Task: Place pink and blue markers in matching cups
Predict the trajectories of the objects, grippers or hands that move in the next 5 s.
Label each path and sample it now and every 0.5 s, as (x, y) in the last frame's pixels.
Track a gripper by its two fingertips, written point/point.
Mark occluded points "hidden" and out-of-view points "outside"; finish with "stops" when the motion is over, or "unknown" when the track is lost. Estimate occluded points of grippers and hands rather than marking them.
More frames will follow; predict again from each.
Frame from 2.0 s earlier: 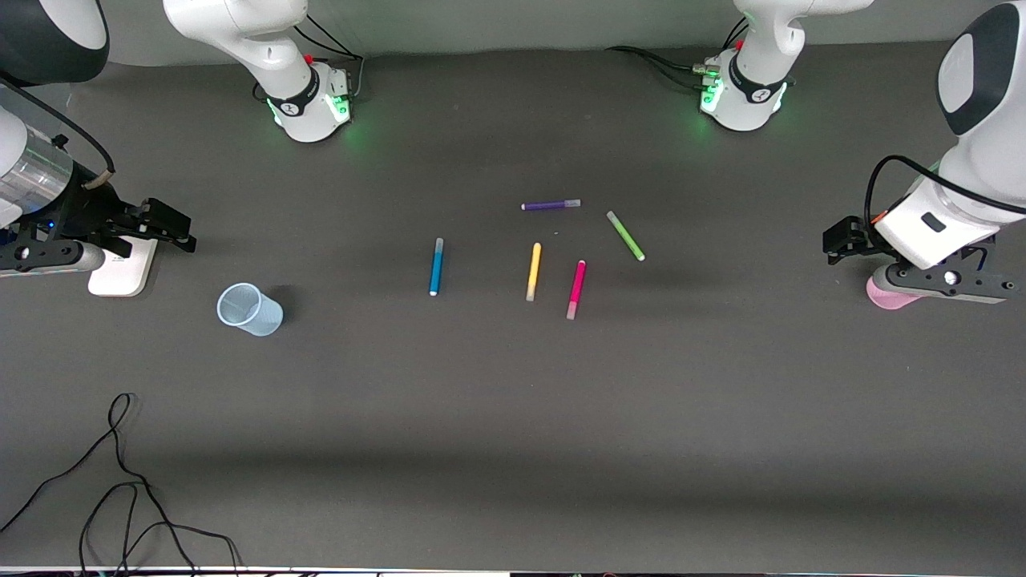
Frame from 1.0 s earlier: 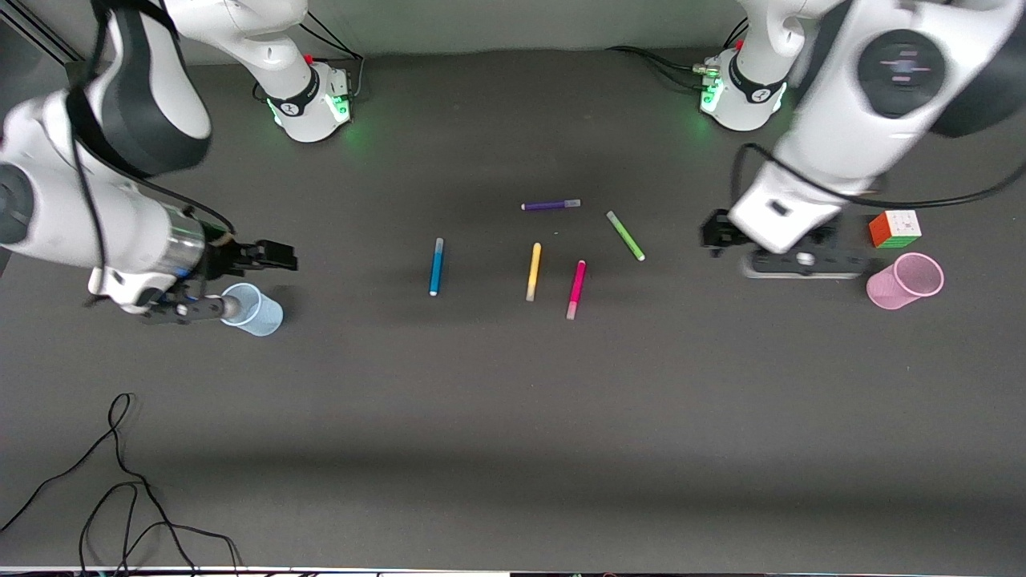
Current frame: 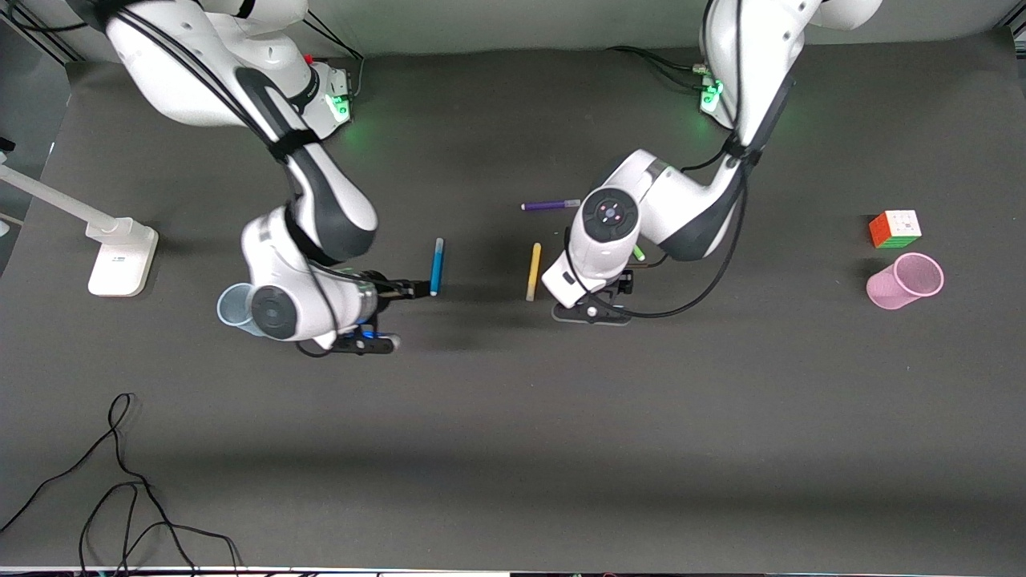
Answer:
blue marker: (436, 266) (436, 266) (436, 266) (437, 267) (436, 269) (419, 270) (355, 272) (258, 277) (245, 287) (238, 297) (235, 304)
pink marker: hidden hidden (577, 289) (578, 290) (579, 291) (577, 292) (578, 295) (585, 301) (681, 303) (783, 305) (859, 301)
robot's left gripper: (563, 291)/(609, 294) (559, 293)/(599, 297) (560, 283)/(597, 290) (567, 288)/(586, 292) (575, 292)/(581, 293) (563, 289)/(594, 296) (573, 293)/(583, 295) (575, 300)/(585, 302) (635, 302)/(646, 305) (778, 301)/(790, 307) (864, 288)/(876, 295)
robot's right gripper: (382, 285)/(424, 285) (411, 289)/(450, 294) (409, 280)/(444, 286) (418, 281)/(440, 286) (427, 284)/(434, 286) (415, 286)/(423, 288) (349, 293)/(358, 295) (246, 299)/(257, 299) (178, 319)/(190, 318) (204, 323)/(215, 322) (217, 322)/(226, 321)

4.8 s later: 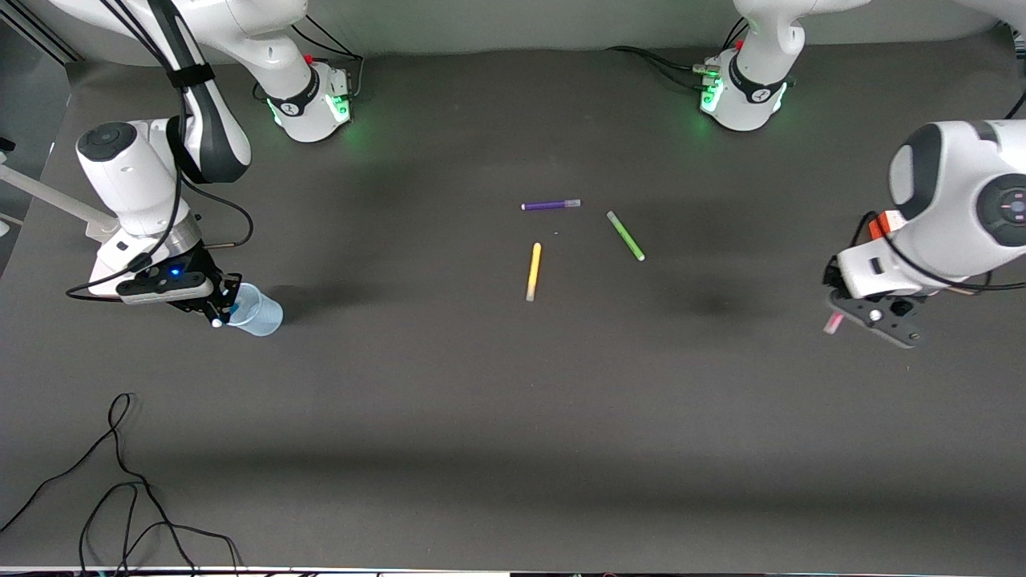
pink marker: (846, 306) (878, 292) (910, 278) (916, 277) (915, 277) (917, 279) (914, 276) (910, 273) stops
robot's left gripper: (839, 297)/(851, 304) (898, 272)/(909, 280) (899, 267)/(906, 275) (908, 270)/(915, 280) (913, 272)/(919, 282) (917, 277)/(923, 288) (916, 273)/(921, 284) (912, 260)/(930, 293) (948, 266)/(975, 312) (990, 239)/outside (920, 222)/(978, 260)
robot's right gripper: (215, 322)/(225, 321) (218, 321)/(228, 320) (206, 321)/(239, 317) (193, 319)/(242, 314) (178, 310)/(228, 305) (170, 284)/(221, 281) (113, 249)/(171, 245) (94, 279)/(156, 276) (113, 289)/(172, 285) (122, 272)/(179, 268) (122, 269)/(180, 265)

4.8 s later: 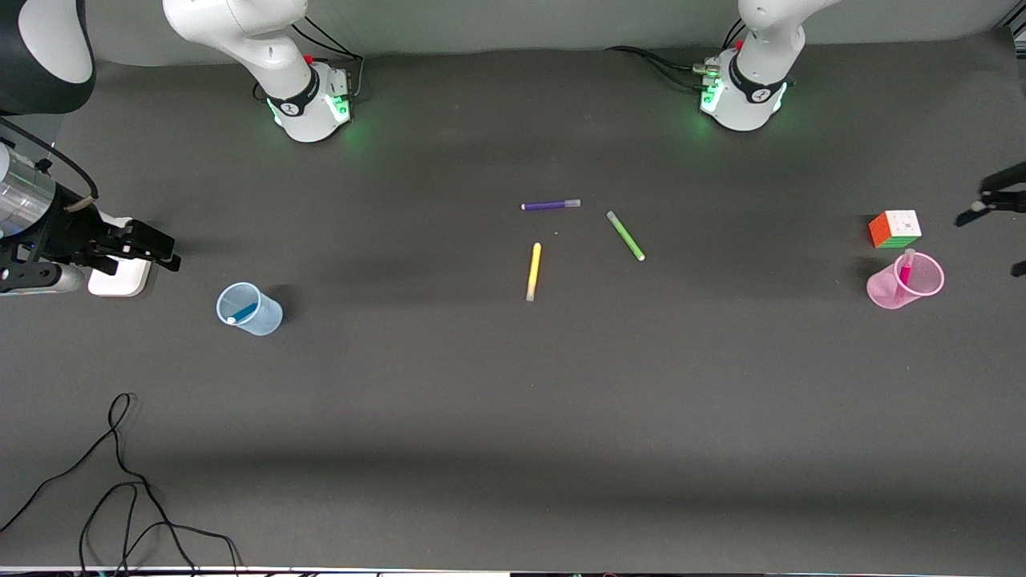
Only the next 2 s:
robot's left gripper: (957, 225)/(1011, 271) (867, 224)/(931, 252) (808, 235)/(873, 244) (802, 245)/(866, 251) (787, 241)/(851, 249)

